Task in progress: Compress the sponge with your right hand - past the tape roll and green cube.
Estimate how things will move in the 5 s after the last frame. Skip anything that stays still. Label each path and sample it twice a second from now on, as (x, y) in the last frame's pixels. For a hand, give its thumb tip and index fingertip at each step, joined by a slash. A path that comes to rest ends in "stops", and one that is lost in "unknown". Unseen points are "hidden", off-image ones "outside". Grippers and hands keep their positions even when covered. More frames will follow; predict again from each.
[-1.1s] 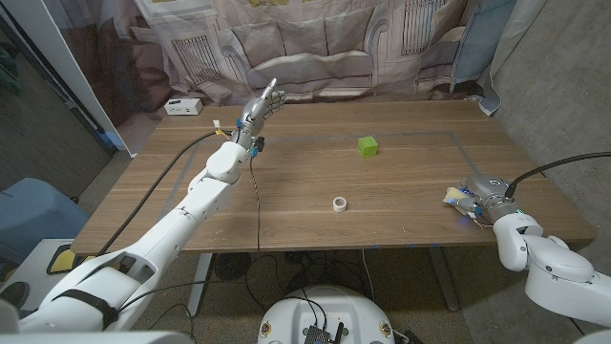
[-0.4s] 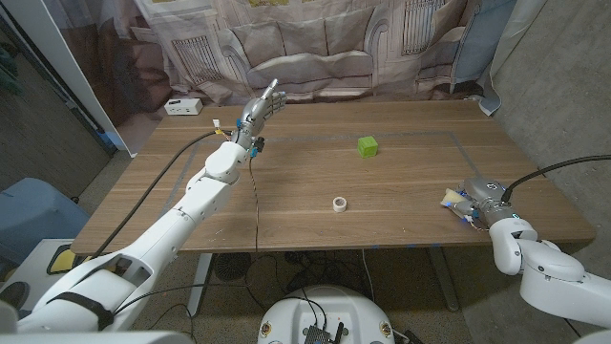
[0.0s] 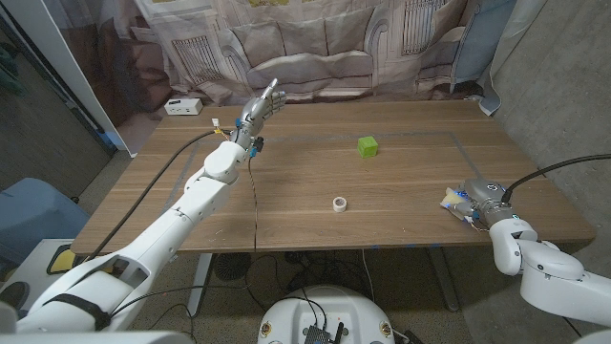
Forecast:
left robot hand: (276, 79)/(284, 93) (277, 79)/(284, 93) (277, 79)/(284, 93) (276, 80)/(284, 93) (276, 80)/(284, 93) (276, 81)/(284, 94) (277, 82)/(285, 95) (278, 83)/(286, 95) (282, 86)/(289, 98) (286, 92)/(294, 103) (285, 97)/(291, 107)
right robot hand: (444, 204)/(457, 192) (446, 206)/(457, 193) (446, 205)/(457, 191) (444, 203)/(456, 187) (440, 198)/(455, 180) (436, 190)/(455, 172) (434, 181)/(453, 163) (431, 171)/(452, 154) (426, 161)/(447, 146) (421, 151)/(438, 139) (413, 140)/(429, 127)

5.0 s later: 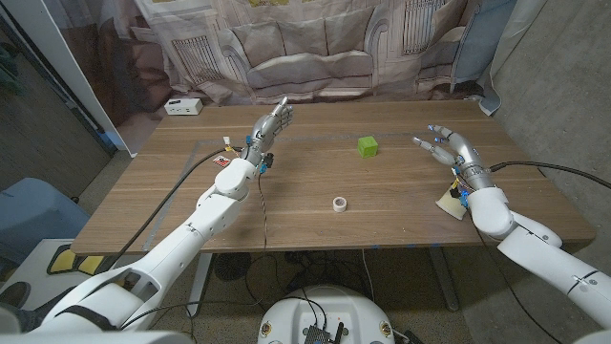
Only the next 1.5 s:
left robot hand: (285, 97)/(291, 107) (280, 100)/(286, 110) (270, 99)/(277, 109) (266, 98)/(274, 108)
right robot hand: (413, 140)/(429, 127) (410, 126)/(420, 118) (402, 118)/(409, 114) (397, 109)/(398, 111)

